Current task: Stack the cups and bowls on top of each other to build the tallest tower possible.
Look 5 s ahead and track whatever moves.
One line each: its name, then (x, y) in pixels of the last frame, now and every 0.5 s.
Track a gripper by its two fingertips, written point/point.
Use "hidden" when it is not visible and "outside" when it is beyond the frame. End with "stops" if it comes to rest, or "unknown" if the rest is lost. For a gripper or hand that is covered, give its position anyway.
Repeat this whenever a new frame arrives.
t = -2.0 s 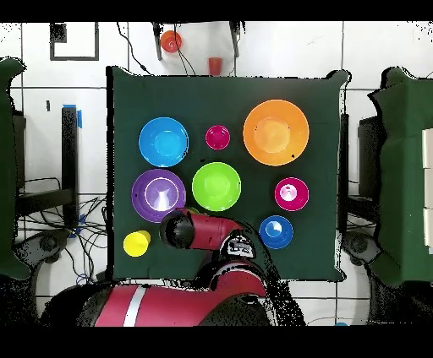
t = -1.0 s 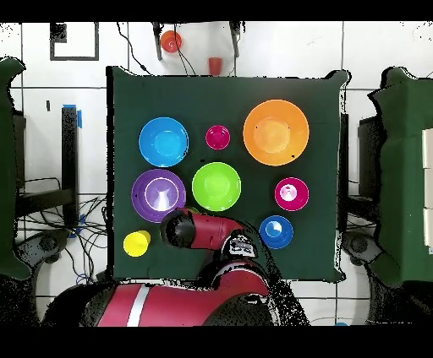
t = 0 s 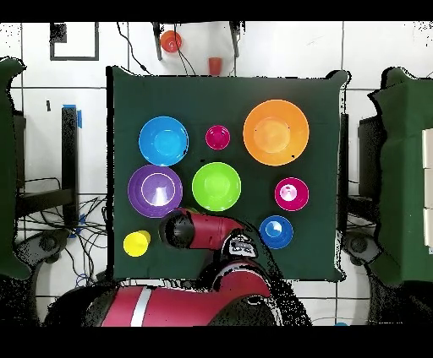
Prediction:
purple bowl: (155, 191) (150, 188) (143, 184) stops
green bowl: (216, 186) (216, 186) (216, 186) (216, 186) (216, 186) (216, 186) (216, 186) (216, 186) (209, 190) (203, 196) (203, 196)
light blue cup: hidden hidden (165, 205) (159, 200) (159, 197) (179, 196) (189, 202) (192, 207) (193, 214) (194, 219) (199, 216)
gripper: (192, 214)/(194, 215) (188, 210)/(188, 210) (178, 204)/(178, 204) (171, 199)/(171, 199) (174, 196)/(174, 196) (191, 197)/(191, 197) (200, 203)/(200, 203) (204, 205)/(204, 205) (204, 212)/(204, 212) (204, 219)/(204, 219) (206, 217)/(206, 217)

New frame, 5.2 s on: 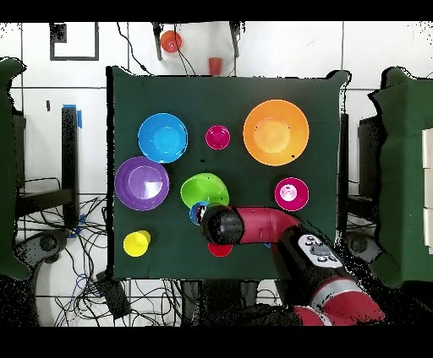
green bowl: (205, 195) (209, 180) stops
light blue cup: (202, 213) (206, 203) (205, 199) (197, 202) (196, 203) (197, 200) (201, 195) (206, 193) (209, 189) (209, 185) (206, 180)
gripper: (212, 211)/(212, 211) (218, 200)/(218, 200) (217, 197)/(217, 197) (209, 201)/(209, 201) (207, 201)/(207, 201) (207, 200)/(207, 200) (210, 194)/(210, 194) (218, 191)/(218, 191) (220, 187)/(220, 187) (221, 182)/(221, 182) (216, 179)/(216, 179)

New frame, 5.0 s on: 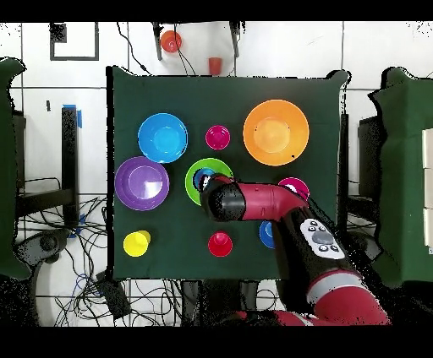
light blue cup: (206, 180) (198, 186) (199, 187) (200, 187) (202, 186) (204, 185) stops
gripper: (218, 178)/(218, 178) (209, 184)/(209, 184) (209, 187)/(209, 187) (209, 187)/(209, 187) (211, 184)/(211, 184) (213, 182)/(213, 182) (214, 182)/(215, 182) (213, 179)/(225, 180) stops

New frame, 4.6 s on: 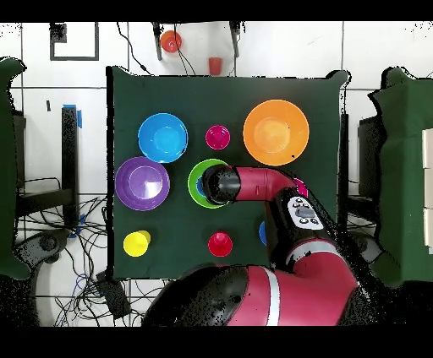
gripper: (213, 179)/(225, 180) (215, 183)/(227, 184) (217, 182)/(229, 183) (219, 187)/(232, 188) (219, 200)/(233, 202) (223, 204)/(237, 207) (226, 215)/(240, 218) (231, 230)/(245, 234) (252, 237)/(265, 241) (253, 238)/(266, 242) (246, 235)/(259, 238)

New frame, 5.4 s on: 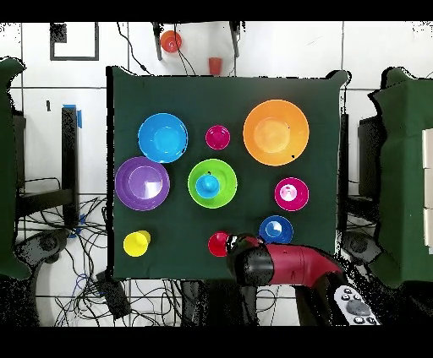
red cup: (220, 244) (220, 244) (224, 242) (222, 240) (224, 238) (232, 235) (239, 236) (241, 237) (243, 237) (244, 242) (242, 241)
gripper: (238, 237)/(251, 238) (234, 243)/(246, 244) (240, 238)/(252, 240) (235, 232)/(247, 233) (233, 229)/(246, 230) (237, 223)/(249, 225) (243, 224)/(256, 226) (242, 225)/(255, 227) (246, 224)/(259, 227) (255, 234)/(267, 237) (253, 244)/(265, 245)

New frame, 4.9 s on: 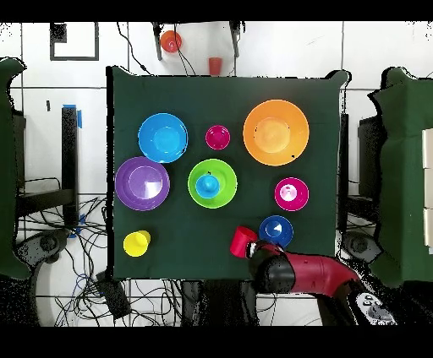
red cup: (243, 242) (240, 239) (234, 236) (233, 236) (235, 237) (237, 238) stops
small dark blue bowl: (276, 232) (276, 232) (276, 232) (279, 230) (281, 229) (282, 226) (283, 224) (283, 223) (283, 224) (283, 233) (281, 232)
gripper: (254, 242)/(267, 244) (249, 246)/(261, 247) (246, 245)/(258, 246) (256, 244)/(267, 246) (260, 244)/(271, 245) (263, 241)/(274, 243) (267, 239)/(279, 241) (268, 238)/(281, 239) (264, 236)/(276, 237) (261, 234)/(274, 234) (259, 236)/(272, 236)

